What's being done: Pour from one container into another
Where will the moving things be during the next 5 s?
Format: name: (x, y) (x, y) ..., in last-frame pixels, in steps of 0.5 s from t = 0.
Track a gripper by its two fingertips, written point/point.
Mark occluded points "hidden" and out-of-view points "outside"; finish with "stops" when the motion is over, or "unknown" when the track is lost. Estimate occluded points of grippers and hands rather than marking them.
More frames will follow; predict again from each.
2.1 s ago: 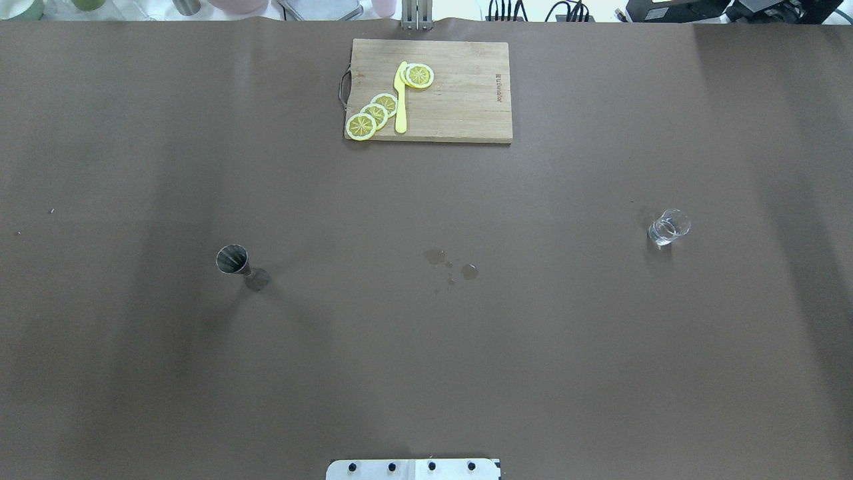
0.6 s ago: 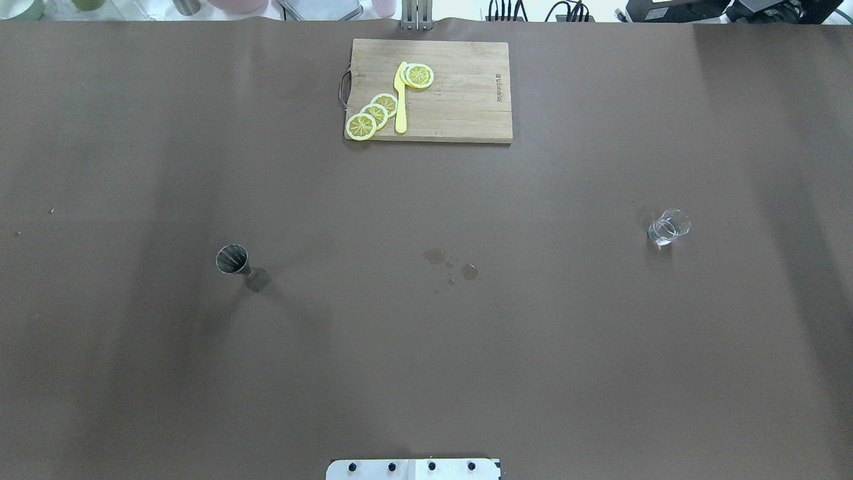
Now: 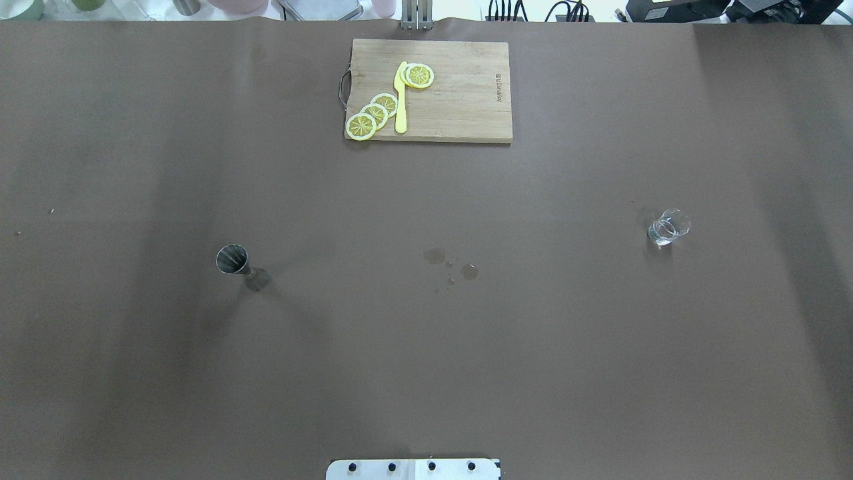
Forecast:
robot's left gripper: outside outside outside outside outside outside outside outside outside/(40, 166) (36, 166)/(92, 168) (134, 200)/(188, 196)
robot's right gripper: outside outside outside outside outside outside outside (818, 194)/(818, 160) (797, 192)/(795, 158) (779, 193)/(778, 155) (762, 205)/(766, 160)

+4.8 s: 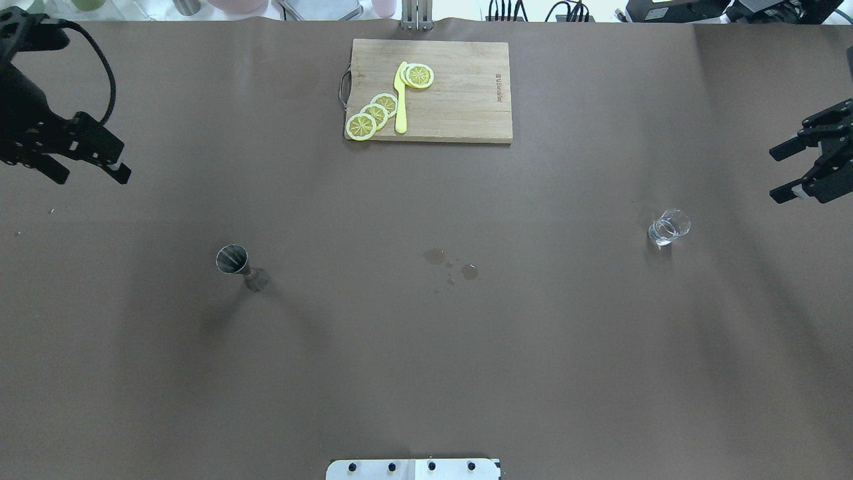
robot's left gripper: (105, 190)/(161, 188) (160, 223)/(212, 224) (171, 279)/(225, 297) (174, 267)/(233, 289) (181, 251)/(242, 272) (203, 286)/(262, 291) (210, 311)/(265, 310) (188, 308)/(248, 310) (187, 312)/(245, 311) (206, 311)/(262, 308) (221, 288)/(275, 283)
robot's right gripper: (765, 201)/(766, 159) (770, 223)/(776, 175) (780, 247)/(786, 198) (770, 251)/(776, 205) (743, 238)/(747, 194) (718, 231)/(721, 190) (701, 238)/(704, 198) (683, 243)/(688, 203) (673, 240)/(679, 201) (663, 240)/(670, 202) (658, 243)/(664, 206)

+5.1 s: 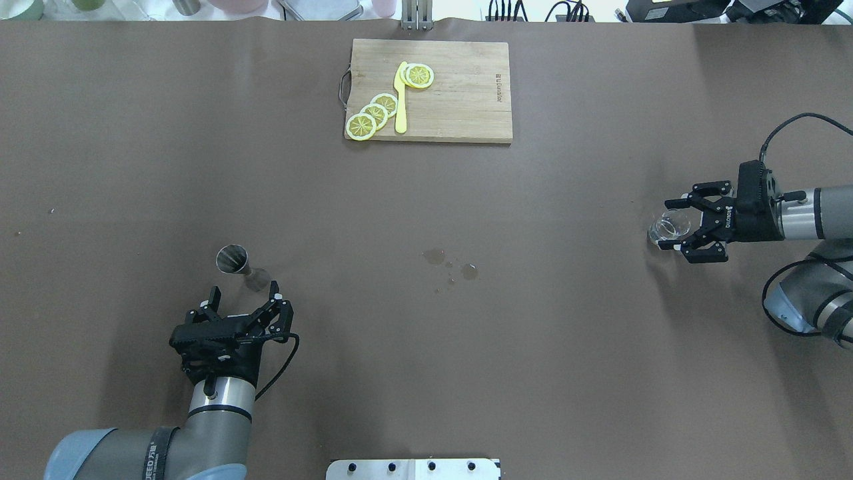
steel jigger: (244, 268) (244, 268) (244, 268) (244, 268) (244, 268) (244, 268) (244, 268) (242, 267) (237, 257) (231, 250) (253, 249)
small clear glass cup: (669, 228) (669, 228) (669, 228) (669, 228) (669, 228) (669, 228) (667, 227) (663, 221) (664, 190) (670, 161) (669, 141)
robot's left gripper: (223, 284)/(276, 279) (222, 277)/(275, 271) (226, 272)/(276, 266) (225, 265)/(271, 259) (226, 260)/(265, 255) (227, 257)/(262, 253) (228, 257)/(261, 253) (235, 257)/(256, 255) (237, 253)/(251, 251) (235, 243)/(247, 242) (260, 249)/(272, 249)
robot's right gripper: (657, 243)/(663, 207) (657, 244)/(662, 210) (657, 243)/(662, 212) (656, 241)/(661, 213) (656, 241)/(661, 214) (656, 239)/(660, 215) (655, 237)/(659, 216) (648, 231)/(652, 208) (649, 203)/(652, 180) (655, 167)/(660, 143) (652, 154)/(657, 130)

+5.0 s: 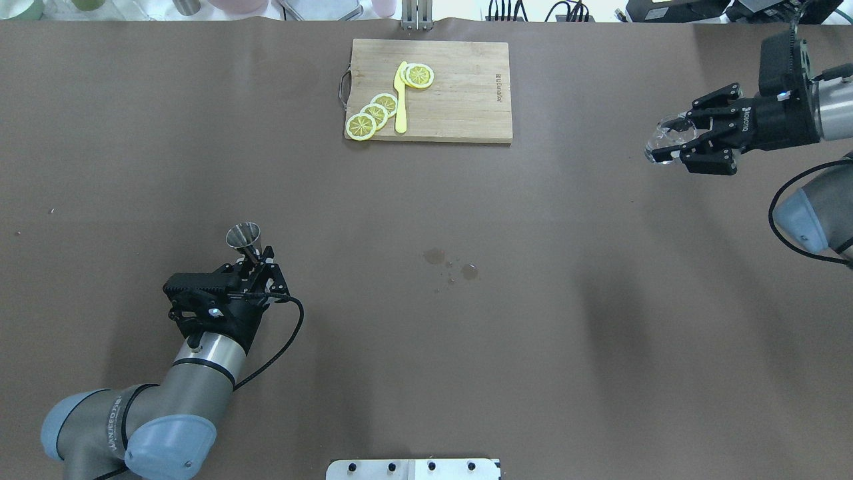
steel jigger: (252, 249) (268, 252) (277, 249) (287, 245) (290, 232) (304, 221) (364, 211) (412, 215) (421, 226) (419, 234) (419, 237)
small clear glass cup: (669, 141) (669, 141) (668, 138) (636, 126) (608, 116) (593, 116) (588, 121) (589, 121) (604, 117) (591, 115) (556, 158)
robot's left gripper: (259, 248)/(271, 249) (272, 250)/(284, 253) (287, 254)/(299, 258) (291, 247)/(302, 252) (286, 225)/(297, 233) (314, 213)/(325, 221) (366, 204)/(375, 213) (418, 211)/(424, 222) (426, 223)/(432, 234) (423, 231)/(429, 243) (424, 235)/(430, 247)
robot's right gripper: (652, 155)/(657, 131) (651, 153)/(656, 129) (651, 147)/(656, 122) (617, 140)/(621, 114) (582, 129)/(586, 103) (572, 134)/(577, 108) (569, 139)/(573, 113) (569, 138)/(574, 112) (591, 137)/(595, 111) (574, 129)/(580, 102) (542, 159)/(548, 129)

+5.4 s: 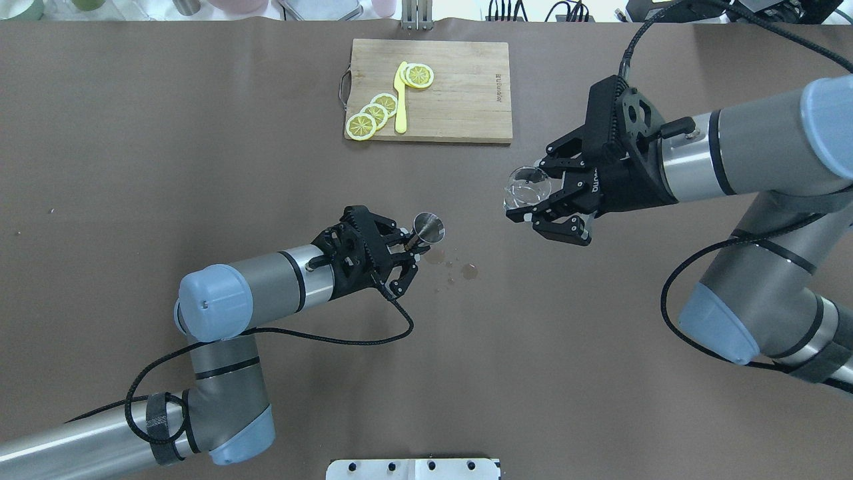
small clear glass cup: (529, 192) (519, 219) (508, 244) (498, 232) (487, 220) (479, 212) (478, 209) (475, 207) (467, 210) (461, 213) (458, 213)
robot's right gripper: (510, 213)/(516, 181) (504, 245)/(509, 211) (498, 265)/(502, 232) (492, 254)/(494, 222) (480, 239)/(482, 208) (474, 232)/(475, 200) (475, 230)/(476, 198) (479, 227)/(480, 194) (471, 232)/(472, 199) stops

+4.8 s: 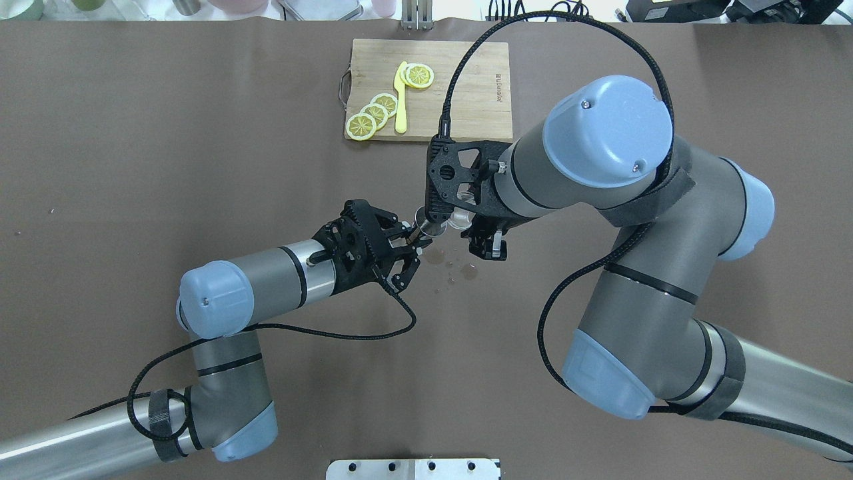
small clear glass cup: (460, 213) (455, 213) (451, 213) (446, 214) (439, 215) stops
robot's right gripper: (466, 236)/(466, 203) (467, 233)/(466, 200) (466, 229)/(464, 196) (460, 231)/(458, 198) (451, 232)/(450, 199) (454, 230)/(452, 197) (458, 226)/(455, 193) (459, 224)/(455, 191) stops

